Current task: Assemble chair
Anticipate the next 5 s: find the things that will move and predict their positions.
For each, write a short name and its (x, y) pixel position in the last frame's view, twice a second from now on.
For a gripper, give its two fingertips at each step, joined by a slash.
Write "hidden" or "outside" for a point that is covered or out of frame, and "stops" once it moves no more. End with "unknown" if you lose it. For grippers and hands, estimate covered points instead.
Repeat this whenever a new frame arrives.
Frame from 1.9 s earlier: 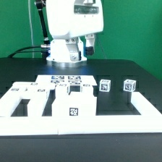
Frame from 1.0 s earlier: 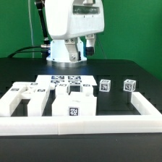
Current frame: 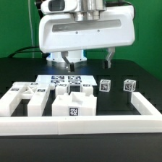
white chair seat: (74, 105) (74, 105) (74, 105) (74, 105) (74, 105) (75, 105) (76, 106) (94, 107) (109, 107) (116, 108) (117, 108)
gripper: (74, 71)/(103, 68) (78, 74)/(107, 72) (86, 90)/(113, 88) (86, 102)/(112, 101) (85, 104)/(108, 103) (95, 104)/(97, 104) (95, 104)/(97, 104) (110, 105)/(112, 105) (128, 106)/(130, 106) (134, 106)/(135, 106) (122, 104)/(138, 102)

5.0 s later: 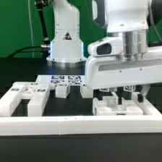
gripper: (122, 104)/(138, 102) (116, 86)/(143, 83) (101, 76)/(128, 74) (92, 78)/(117, 76) (76, 80)/(101, 79) (71, 83)/(95, 80) (74, 83)/(98, 80) (75, 85)/(99, 82) (74, 87)/(97, 85) (75, 88)/(98, 86) (76, 93)/(99, 91)

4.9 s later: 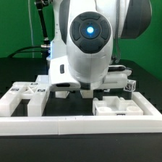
white chair leg: (87, 90) (87, 90) (87, 89) (98, 68) (106, 65) (112, 65) (118, 71) (126, 74) (132, 74) (137, 78) (137, 81)
gripper: (75, 92)/(98, 90) (81, 94)/(92, 93) (82, 93)/(92, 93) (92, 72)/(104, 71) (95, 74)/(107, 73) (105, 65)/(118, 64) (115, 66)/(129, 65) (120, 67)/(133, 66) (125, 65)/(138, 64) (131, 63)/(145, 62) (133, 71)/(146, 70)

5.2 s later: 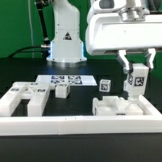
white chair leg: (137, 83) (132, 90) (138, 86) (137, 90) (136, 94) (134, 94) (133, 94) stops
gripper: (132, 72)/(145, 71) (129, 79)/(141, 78) (134, 76)/(147, 75) (133, 80)/(145, 80) (132, 85)/(145, 84) (131, 85)/(143, 84) (124, 86)/(149, 85) (120, 83)/(147, 82) (119, 81)/(147, 80) (122, 88)/(149, 84) (122, 87)/(149, 83)

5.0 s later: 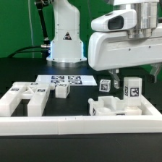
white chair seat: (115, 108) (115, 108) (114, 108) (118, 108) (122, 107) stops
white chair leg: (133, 94) (133, 94) (133, 94) (136, 94) (138, 94) (140, 95) (141, 95) (141, 95) (141, 96) (141, 96) (140, 96)
gripper: (122, 87)/(149, 83) (127, 86)/(143, 84) (129, 86)/(142, 84) (131, 86)/(145, 86) (130, 86)/(142, 87) (129, 85)/(143, 88) (128, 85)/(157, 86) (128, 87)/(158, 85) (128, 88)/(154, 84) (135, 87)/(147, 85) (134, 87)/(147, 86)

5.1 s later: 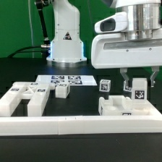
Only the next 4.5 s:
gripper: (133, 87)/(147, 86) (134, 86)/(146, 87) (135, 86)/(145, 88) (131, 85)/(157, 87) (127, 87)/(157, 85) (129, 87)/(155, 84) (136, 87)/(147, 85) (135, 86)/(148, 86) (136, 86)/(149, 87) (137, 86)/(147, 88)

